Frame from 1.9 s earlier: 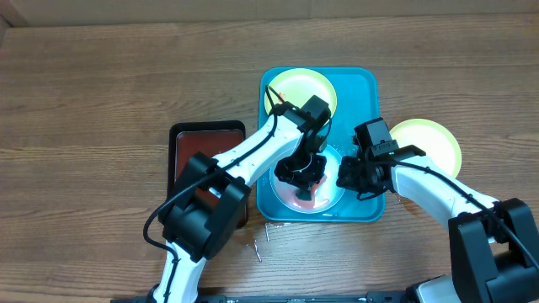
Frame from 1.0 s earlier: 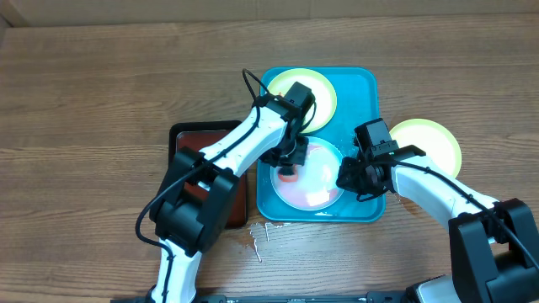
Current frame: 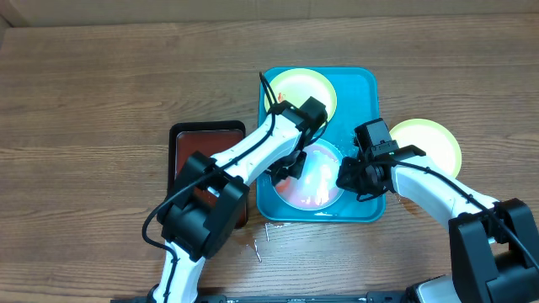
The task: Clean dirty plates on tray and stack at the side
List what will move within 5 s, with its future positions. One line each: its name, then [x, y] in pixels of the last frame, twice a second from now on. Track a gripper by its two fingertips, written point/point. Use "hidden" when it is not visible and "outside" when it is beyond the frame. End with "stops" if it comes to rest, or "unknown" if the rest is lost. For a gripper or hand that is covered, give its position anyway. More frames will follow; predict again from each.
green and red sponge: [283, 178] [283, 180] [284, 182] [279, 184] [255, 184] [231, 184] [221, 184] [221, 183] [221, 183] hidden hidden
light blue plate: [307, 175] [308, 175] [308, 175] [309, 175] [311, 177] [313, 179] [283, 165] [239, 152] [216, 155] [209, 155] [208, 157]
robot's left gripper: [273, 173]/[273, 173] [288, 164]/[289, 164] [314, 191]/[314, 191] [274, 180]/[274, 180] [254, 149]/[255, 149] [214, 182]/[219, 181] [186, 150]/[206, 142] [145, 123]/[182, 102] [139, 125]/[179, 103] stops
robot's right gripper: [349, 183]/[349, 183] [349, 183]/[349, 183] [349, 183]/[349, 183] [349, 183]/[349, 183] [349, 183]/[349, 183] [349, 184]/[349, 184] [348, 158]/[348, 158] [275, 145]/[275, 145] [263, 149]/[264, 149] [252, 161]/[252, 161] [251, 162]/[251, 162]

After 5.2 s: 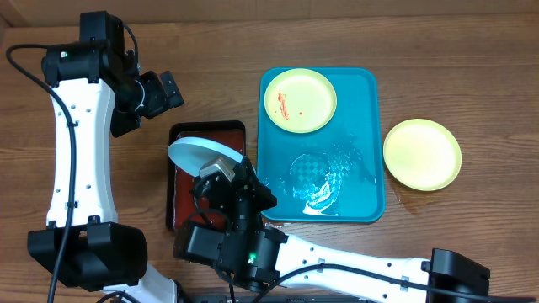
light blue plate: [208, 158] [208, 158] [208, 158] [222, 148] [291, 98] [337, 119] [384, 139] [422, 155] stops
yellow plate: [301, 100] [301, 100] [301, 100] [301, 100] hidden hidden hidden [301, 102] [303, 110] [305, 119] [317, 141]
robot's right gripper: [251, 162]/[251, 162] [251, 162]/[251, 162] [251, 162]/[251, 162] [255, 157]/[255, 157] [342, 109]/[342, 109] [453, 166]/[453, 166] [440, 165]/[453, 179] [355, 108]/[373, 108] [335, 106]/[353, 105] [343, 114]/[343, 114] [372, 114]/[373, 114]

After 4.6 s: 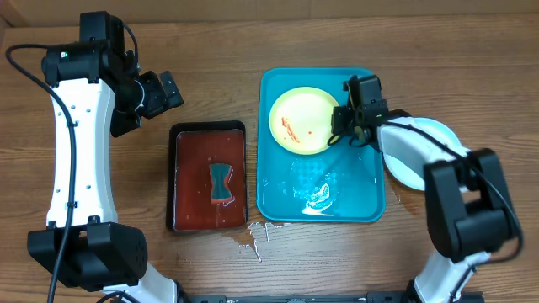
green and red sponge: [221, 183] [221, 183] [221, 183] [221, 183] [221, 184] [221, 185] [219, 189] [217, 176] [220, 149] [248, 156] [282, 171]
yellow plate: [306, 120] [320, 146] [326, 163] [322, 164] [322, 165] [322, 165] [322, 165] [322, 165] [314, 165] [307, 168] [300, 172]
robot's left gripper: [139, 125]/[179, 103] [139, 125]/[179, 103] [140, 123]/[179, 101] [180, 128]/[215, 117] [216, 171]/[235, 167] [220, 184]/[222, 184] [213, 182]/[222, 180] [213, 175]/[214, 175] [214, 135]/[214, 135] [293, 124]/[293, 124] [291, 164]/[291, 164]
robot's right gripper: [346, 118]/[346, 118] [378, 131]/[378, 131] [368, 170]/[368, 170] [365, 161]/[376, 164] [374, 160]/[387, 163] [372, 159]/[385, 162] [369, 160]/[385, 164] [361, 162]/[377, 164] [351, 169]/[351, 169] [340, 177]/[340, 177] [339, 178]/[339, 178]

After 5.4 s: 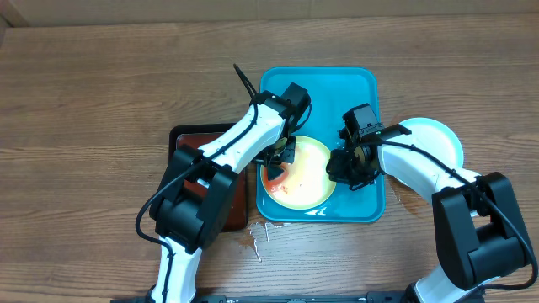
green and red sponge: [275, 172] [306, 180] [298, 192] [281, 177] [275, 170] [290, 184] [274, 180] [227, 159] [208, 185] stops
yellow plate: [298, 173] [298, 173] [298, 173] [296, 171] [295, 170] [296, 172] [296, 173] [296, 173] [297, 173] [301, 176] [282, 151]
robot's left gripper: [268, 162]/[268, 162] [311, 172]/[311, 172] [303, 190]/[304, 190] [261, 173]/[261, 173] [285, 155]/[286, 155] [316, 185]/[316, 185] [273, 173]/[273, 173] [229, 136]/[230, 136] [204, 179]/[205, 179] [186, 163]/[226, 153] [152, 139]/[199, 124]
robot's right gripper: [339, 178]/[339, 178] [339, 178]/[339, 178] [339, 178]/[339, 178] [336, 179]/[336, 179] [336, 179]/[336, 179] [338, 180]/[338, 180] [338, 180]/[338, 180] [338, 180]/[338, 180] [338, 179]/[338, 179] [338, 180]/[338, 180] [335, 152]/[335, 152]

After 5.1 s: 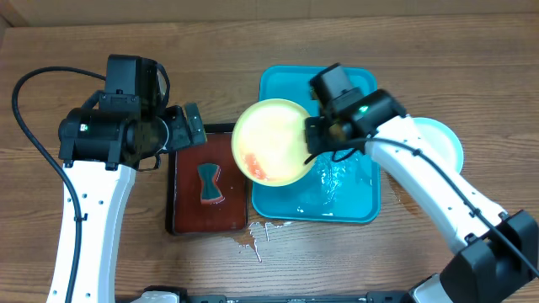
yellow plate: [275, 142] [246, 143] [231, 141] [230, 135] [230, 130] [229, 131] [227, 133] [268, 108] [337, 67] [428, 125] [423, 153]
robot's right gripper: [318, 141]/[318, 141] [288, 140]/[288, 140] [274, 145]/[274, 145] [274, 140]/[274, 140] [273, 133]/[273, 133] [266, 140]/[266, 140] [266, 140]/[266, 140] [278, 132]/[278, 132] [389, 89]/[389, 89] [463, 171]/[463, 171] [426, 158]/[441, 171]

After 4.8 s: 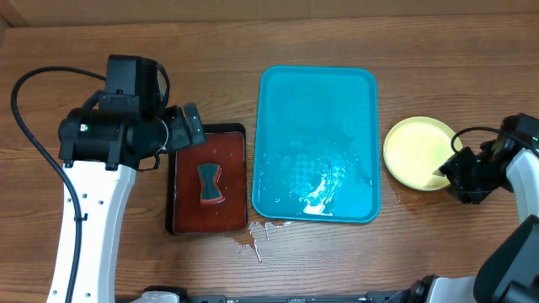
robot's left gripper: [149, 142]/[196, 127] [149, 142]/[196, 127] [149, 142]/[196, 127] [149, 142]/[196, 127] [149, 142]/[196, 127] [149, 142]/[196, 127] [149, 142]/[196, 127] [124, 128]/[176, 116] [134, 173]/[185, 173] [150, 178]/[196, 179] [154, 178]/[198, 178]
robot's right gripper: [438, 172]/[450, 187] [373, 165]/[413, 164] [377, 164]/[423, 154] [392, 184]/[441, 175] [386, 174]/[431, 164] stops

